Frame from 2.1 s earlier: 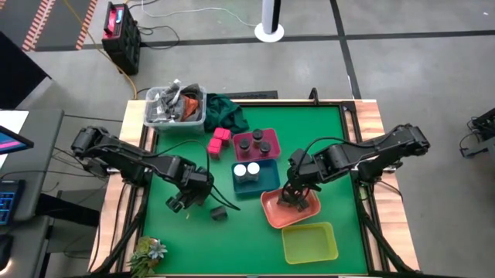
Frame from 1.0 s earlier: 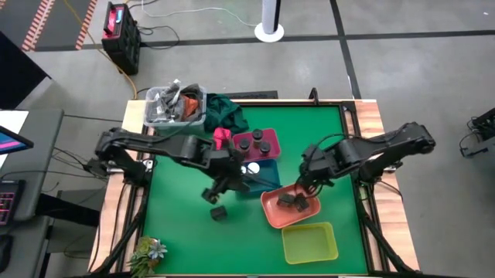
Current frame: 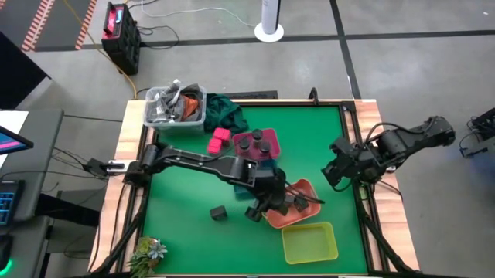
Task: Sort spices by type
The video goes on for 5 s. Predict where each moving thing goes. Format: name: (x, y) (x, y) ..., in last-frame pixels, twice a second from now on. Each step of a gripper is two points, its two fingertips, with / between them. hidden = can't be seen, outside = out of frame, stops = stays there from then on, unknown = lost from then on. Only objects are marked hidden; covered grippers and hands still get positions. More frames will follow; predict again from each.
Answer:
black spice container: (219, 213) (219, 213) (219, 213) (219, 213) (219, 213) (219, 214) (219, 214) (227, 211) (255, 201) (280, 195) (285, 199)
robot's left gripper: (279, 201)/(275, 208) (279, 193)/(275, 200) (277, 201)/(271, 207) (237, 196)/(235, 207) (220, 201)/(220, 217) (214, 204)/(217, 220) (218, 207)/(220, 221) (224, 214)/(225, 220) (263, 199)/(265, 205) (291, 191)/(291, 198) (291, 196)/(287, 203)
robot's right gripper: (321, 171)/(329, 164) (321, 172)/(329, 165) (320, 171)/(328, 164) (320, 170)/(328, 163) (316, 170)/(323, 163) (317, 172)/(323, 164) (317, 172)/(324, 164) (317, 169)/(324, 161) (320, 168)/(328, 160) (323, 164)/(332, 157) (326, 160)/(334, 154)

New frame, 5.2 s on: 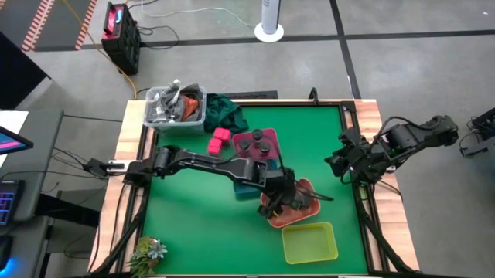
pink-lidded spice jar: (214, 148) (214, 148) (214, 148) (214, 148) (214, 148) (214, 148) (214, 148) (214, 148) (215, 149) (224, 152) (237, 158)
robot's left gripper: (290, 197)/(286, 204) (285, 192)/(281, 198) (283, 197)/(278, 203) (283, 200)/(276, 207) (272, 175)/(269, 186) (237, 142)/(241, 150) (209, 145)/(220, 152) (205, 143)/(222, 150) (208, 144)/(224, 151) (210, 142)/(222, 148) (210, 148)/(218, 154)

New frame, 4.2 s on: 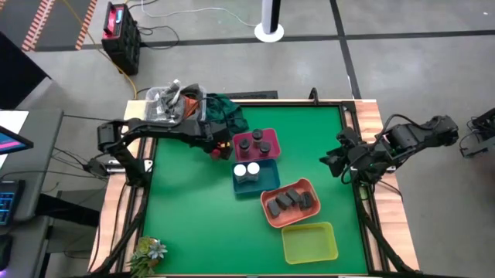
pink-lidded spice jar: (216, 149) (229, 155) (242, 160) (257, 171) (282, 204) (303, 231) (298, 233) (292, 233) stops
robot's left gripper: (209, 144)/(224, 151) (212, 144)/(221, 148) (214, 147)/(221, 154) (259, 162)/(265, 171) (290, 215)/(294, 227) (303, 223)/(307, 235) (301, 225)/(302, 237) (291, 225)/(291, 237) (292, 224)/(291, 238) (292, 202)/(295, 217) (252, 148)/(253, 162)
robot's right gripper: (319, 160)/(327, 154) (319, 160)/(327, 154) (319, 160)/(327, 154) (319, 160)/(327, 154) (329, 165)/(336, 158) (328, 162)/(335, 155) stops

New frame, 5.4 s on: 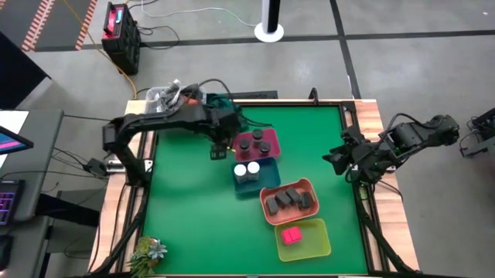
pink-lidded spice jar: hidden hidden (222, 137) (222, 137) (220, 138) (218, 139) (218, 140) (218, 140) (224, 144) (237, 156) (250, 168)
robot's left gripper: (224, 133)/(225, 146) (226, 131)/(225, 144) (225, 127)/(224, 138) (226, 130)/(223, 141) (220, 131)/(218, 142) (215, 130)/(214, 142) (214, 128)/(213, 142) (218, 131)/(215, 145) (215, 137)/(214, 147) (214, 143)/(214, 152) (243, 162)/(243, 174)
robot's right gripper: (322, 158)/(330, 152) (319, 160)/(327, 154) (315, 162)/(324, 156) (314, 162)/(323, 157) (314, 162)/(323, 157) (314, 162)/(323, 157) (313, 162)/(322, 157) (312, 162)/(320, 158) (311, 162)/(319, 158) (312, 166)/(320, 161) (301, 179)/(305, 168)

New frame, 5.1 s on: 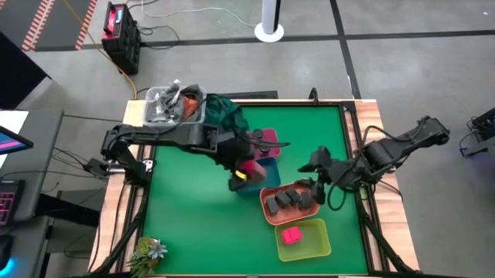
pink-lidded spice jar: (252, 170) (278, 188) (291, 195) (290, 198) (279, 198) (272, 198) (270, 199) (270, 199) (271, 192) (277, 194) (299, 214)
robot's left gripper: (248, 165)/(249, 176) (273, 182)/(275, 194) (292, 192)/(294, 204) (290, 194)/(291, 206) (273, 192)/(273, 204) (265, 190)/(265, 203) (265, 190)/(264, 202) (265, 190)/(263, 202) (266, 177)/(265, 192) (254, 167)/(255, 182) (254, 155)/(256, 171)
robot's right gripper: (296, 182)/(300, 170) (303, 201)/(304, 187) (318, 202)/(320, 188) (301, 199)/(304, 179) (287, 206)/(290, 185) (275, 202)/(277, 184) (265, 203)/(266, 184) (264, 199)/(266, 186) (272, 197)/(273, 183) (282, 195)/(282, 181) (315, 213)/(314, 200)

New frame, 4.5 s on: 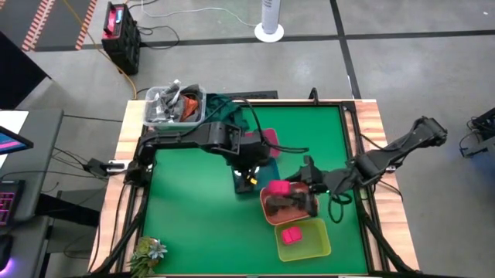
pink-lidded spice jar: (277, 194) (299, 214) (321, 233) (315, 232) (309, 230) stops
robot's left gripper: (254, 167)/(255, 182) (254, 155)/(256, 171) (270, 172)/(271, 189) (261, 179)/(265, 193) (230, 156)/(237, 166) (222, 149)/(231, 158) (223, 149)/(231, 159) (226, 151)/(233, 161) (207, 144)/(210, 148) (201, 136)/(202, 137) (194, 141)/(194, 141)
robot's right gripper: (282, 195)/(282, 181) (315, 213)/(314, 200) (326, 236)/(326, 223) (322, 242)/(323, 228) (313, 236)/(315, 223) (307, 239)/(310, 226) (313, 245)/(316, 227) (319, 217)/(321, 201) (313, 172)/(314, 165) (308, 146)/(309, 141) (318, 140)/(319, 136)

